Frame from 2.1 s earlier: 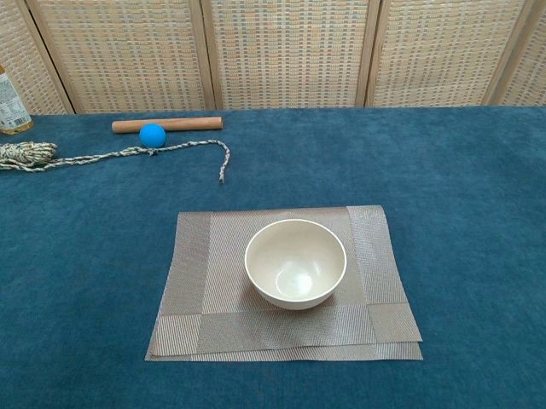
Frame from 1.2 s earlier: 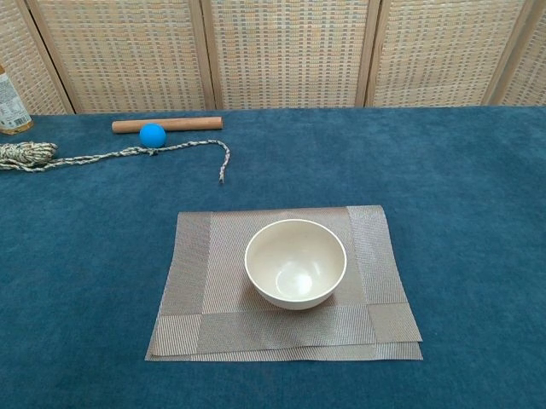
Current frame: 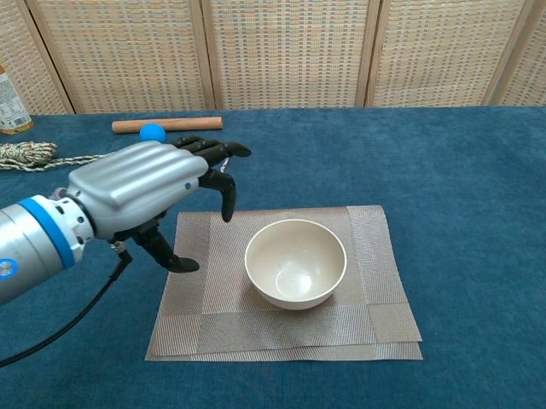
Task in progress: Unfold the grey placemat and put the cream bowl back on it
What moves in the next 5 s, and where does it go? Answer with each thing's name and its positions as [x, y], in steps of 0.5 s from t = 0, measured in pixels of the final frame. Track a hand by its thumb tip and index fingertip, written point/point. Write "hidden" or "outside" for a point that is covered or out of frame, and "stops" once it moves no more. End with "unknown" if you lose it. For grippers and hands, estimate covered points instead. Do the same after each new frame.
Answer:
cream bowl: [295, 264] [295, 264] [294, 259] [232, 225] [114, 197] [47, 205] [26, 226] [23, 235] stops
left robot hand: [196, 266]/[227, 219] [242, 293]/[268, 255] [255, 291]/[264, 268] [200, 257]/[206, 235] [87, 228]/[95, 202] [20, 232]/[30, 205] [0, 248]/[14, 214] [0, 240]/[31, 173] [17, 206]/[50, 138] [102, 256]/[136, 213] [142, 312]/[187, 261]

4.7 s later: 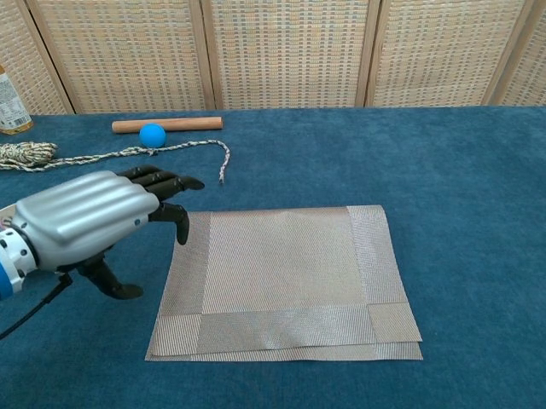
grey placemat: [283, 284] [283, 284] [283, 284] [284, 283] [284, 283] [285, 282] [287, 281] [284, 285] [281, 288] [277, 286] [265, 261]
left robot hand: [140, 292]/[182, 242] [145, 330]/[192, 277] [137, 341]/[185, 287] [147, 347]/[191, 297] [160, 349]/[199, 304] [173, 337]/[209, 292] [185, 313]/[222, 271] [186, 302]/[212, 278] [179, 293]/[199, 273] [171, 237]/[180, 225] [162, 170]/[166, 156]

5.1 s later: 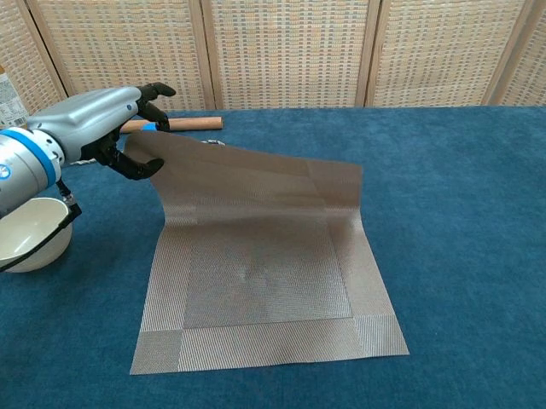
grey placemat: [263, 256] [257, 225] [258, 248] stops
left robot hand: [161, 162]/[165, 147] [172, 141]/[172, 130] [174, 155]/[179, 96] [129, 152]/[132, 70] [7, 172]/[20, 68] outside outside outside outside outside outside
right robot hand: outside outside outside outside outside outside [505, 283]/[453, 145] [403, 344]/[354, 215] [399, 362]/[355, 242] [387, 357]/[348, 242] [370, 341]/[338, 235]

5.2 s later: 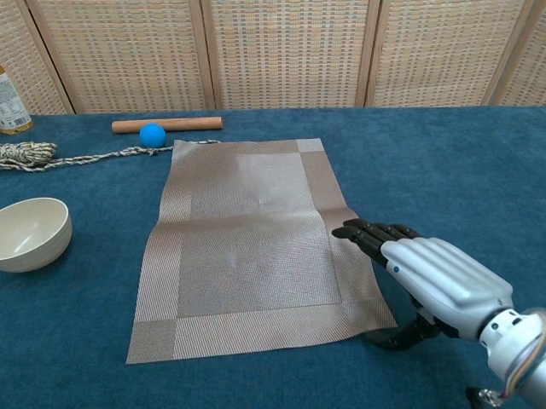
grey placemat: [256, 250] [255, 249] [253, 248] [252, 246] [256, 244] [285, 243] [368, 254] [407, 254] [413, 259] stops
right robot hand: [363, 335]/[334, 233] [359, 326]/[330, 243] [351, 317]/[338, 274] [351, 303]/[352, 286] [362, 288]/[363, 279] [408, 265]/[409, 255] [530, 218]/[528, 207] [544, 203]/[544, 185] outside outside outside

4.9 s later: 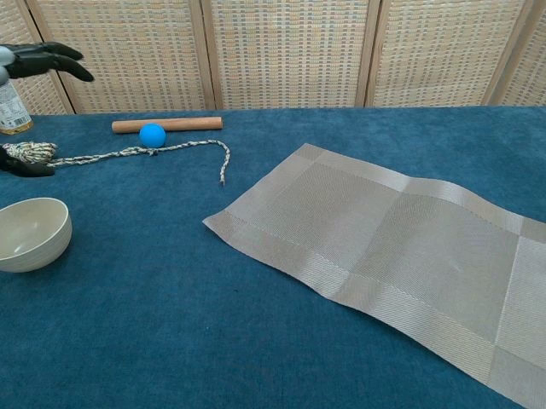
grey placemat: [413, 261] [413, 261] [413, 261] [413, 261] [417, 260] [401, 258] [370, 260] [346, 279] [334, 298] [333, 309] [333, 314]
left robot hand: [52, 171]/[91, 79] [141, 201]/[177, 144] [181, 228]/[209, 187] [207, 232]/[231, 199] [222, 225]/[233, 210] [213, 218]/[219, 210] [185, 222]/[191, 213] [154, 277]/[160, 268] [140, 339]/[148, 330] [140, 371]/[150, 361] [115, 382]/[157, 339]

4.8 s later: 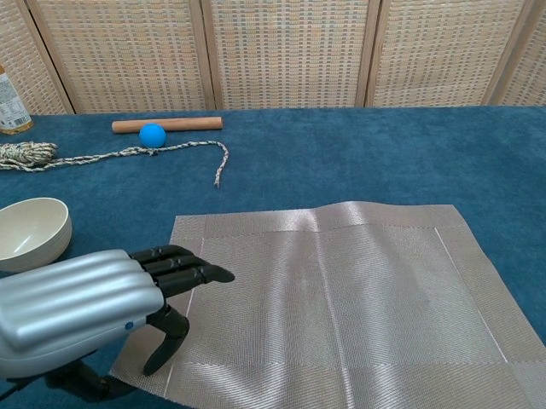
cream bowl: [26, 234] [26, 234] [26, 234] [26, 234] [26, 234] [29, 227] [74, 206] [182, 222] [278, 258] [299, 270] [322, 289]
left robot hand: [136, 384]/[148, 372] [83, 378]/[171, 290] [24, 300]/[51, 222] [0, 274]/[1, 216] [0, 279]/[0, 242] [12, 270]/[13, 241] [62, 249]/[65, 219] [154, 259]/[157, 237] [234, 286]/[237, 274] [257, 297]/[260, 286] [237, 294]/[286, 218]

